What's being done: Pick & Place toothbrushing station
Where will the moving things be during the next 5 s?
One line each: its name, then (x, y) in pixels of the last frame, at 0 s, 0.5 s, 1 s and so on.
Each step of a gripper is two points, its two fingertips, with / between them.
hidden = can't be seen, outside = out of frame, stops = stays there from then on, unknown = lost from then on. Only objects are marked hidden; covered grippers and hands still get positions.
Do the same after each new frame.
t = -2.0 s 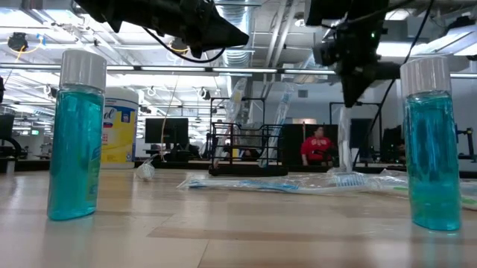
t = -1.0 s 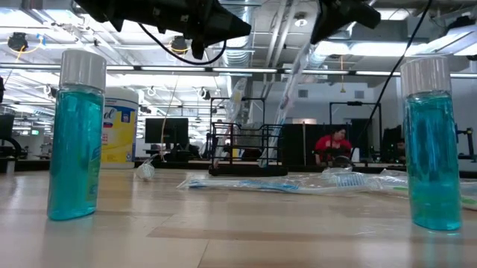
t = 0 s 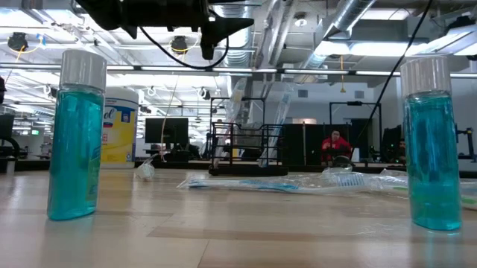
wrapped purple toothbrush: (266, 26) (264, 24) (264, 23) (264, 25) (264, 30) (266, 40) (264, 45) (254, 47) (244, 49) (229, 60) (225, 67)
robot's left gripper: (254, 19)/outside (262, 22)/outside (264, 22)/outside (272, 13)/outside (272, 8)/(272, 0) (272, 4)/(272, 3) (271, 12)/(271, 11) (270, 17)/(270, 17) (258, 16)/(258, 15) (234, 36)/(234, 35) (232, 43)/(232, 43)
robot's right gripper: outside outside outside outside outside outside (277, 1)/outside (290, 14)/(290, 6) (303, 30)/(304, 24) (301, 31)/(302, 26) (302, 33)/(303, 29)

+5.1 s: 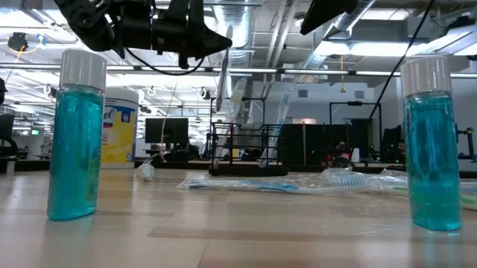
wrapped purple toothbrush: (224, 69) (221, 80) (222, 87) (221, 92) (221, 104) (220, 115) (220, 124) (219, 126) stops
robot's left gripper: (231, 44)/(231, 44) (227, 56)/(228, 55) (229, 62)/(229, 62) (225, 68)/(225, 68) (229, 84)/(229, 84) (228, 101)/(228, 101) (221, 108)/(224, 107) (220, 100)/(225, 98) (215, 99)/(222, 96) (210, 95)/(217, 92) (204, 109)/(210, 106)

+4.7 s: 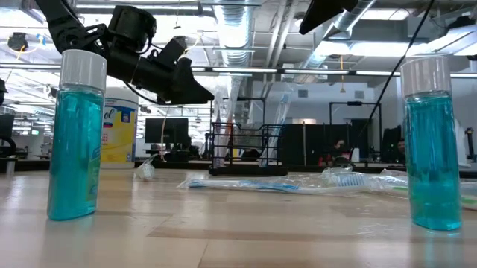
wrapped green toothbrush: (145, 172) (145, 172) (145, 172) (145, 172) (146, 172) (148, 172) (151, 172) (153, 171) (164, 161) (175, 134) (192, 89)
robot's left gripper: (208, 101)/(214, 98) (203, 115)/(207, 113) (179, 142)/(178, 141) (156, 157)/(149, 158) (146, 161)/(134, 166) (150, 173)/(137, 179) (159, 169)/(147, 175) (155, 171)/(154, 171) (166, 162)/(166, 162) (184, 129)/(184, 129) (201, 55)/(201, 55)

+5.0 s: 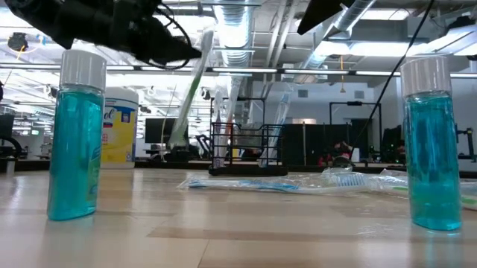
wrapped green toothbrush: (192, 89) (206, 60) (210, 49) (214, 61) (217, 73) (220, 87) (222, 98) (219, 109) (218, 115) (219, 121) (223, 122)
robot's left gripper: (201, 55)/(201, 55) (209, 31)/(209, 31) (211, 25)/(211, 25) (218, 44)/(218, 44) (219, 48)/(219, 48) (221, 51)/(221, 51) (227, 70)/(227, 70) (219, 86)/(219, 86) (218, 90)/(218, 90) (218, 95)/(218, 95) (217, 99)/(218, 98)

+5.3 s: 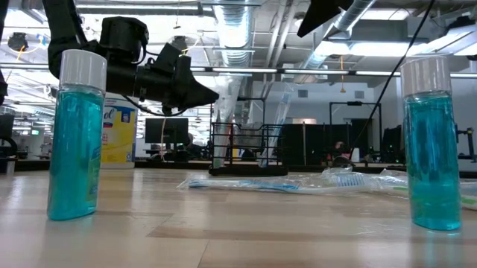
wrapped orange toothbrush: (412, 179) (412, 179) (412, 179) (412, 179) (412, 179) (412, 179) (412, 179) (410, 179) (388, 162) (367, 132) (321, 85)
robot's left gripper: (216, 100)/(219, 97) (200, 86)/(202, 82) (200, 72)/(201, 67) (200, 69)/(200, 64) (200, 69)/(200, 63) (200, 69)/(200, 63) (200, 69)/(200, 64) (200, 69)/(200, 63) (200, 69)/(200, 63) (200, 67)/(200, 59) (200, 65)/(199, 55)
robot's right gripper: (299, 35)/(301, 32) (310, 44)/(307, 44) (326, 79)/(321, 78) (347, 118)/(339, 116) (392, 149)/(383, 145) (412, 173)/(402, 169) (411, 178)/(402, 174) (410, 177)/(409, 177) (393, 157)/(393, 157) (366, 124)/(366, 124) (323, 75)/(323, 75)

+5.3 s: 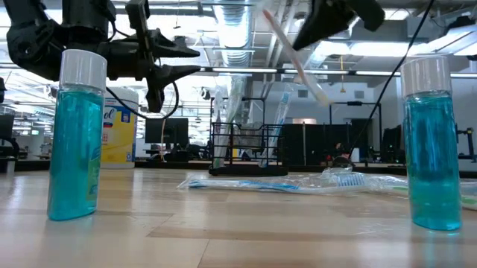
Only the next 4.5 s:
wrapped orange toothbrush: (294, 57) (252, 42) (195, 36) (184, 33) (172, 23) (171, 27) (170, 32) (168, 35) (165, 37) (164, 35)
robot's left gripper: (201, 67)/(200, 55) (197, 60)/(195, 46) (188, 59)/(187, 45) (185, 63)/(185, 48) (186, 65)/(186, 50) (186, 65)/(186, 50) (187, 67)/(187, 52) (186, 66)/(186, 52) (184, 66)/(184, 51) (182, 64)/(182, 50)
robot's right gripper: (294, 48)/(294, 48) (254, 38)/(254, 38) (198, 27)/(198, 27) (190, 23)/(190, 23) (173, 9)/(173, 9) (172, 17)/(172, 17) (176, 25)/(176, 25) (168, 22)/(168, 22) (164, 19)/(164, 19) (153, 40)/(153, 40)

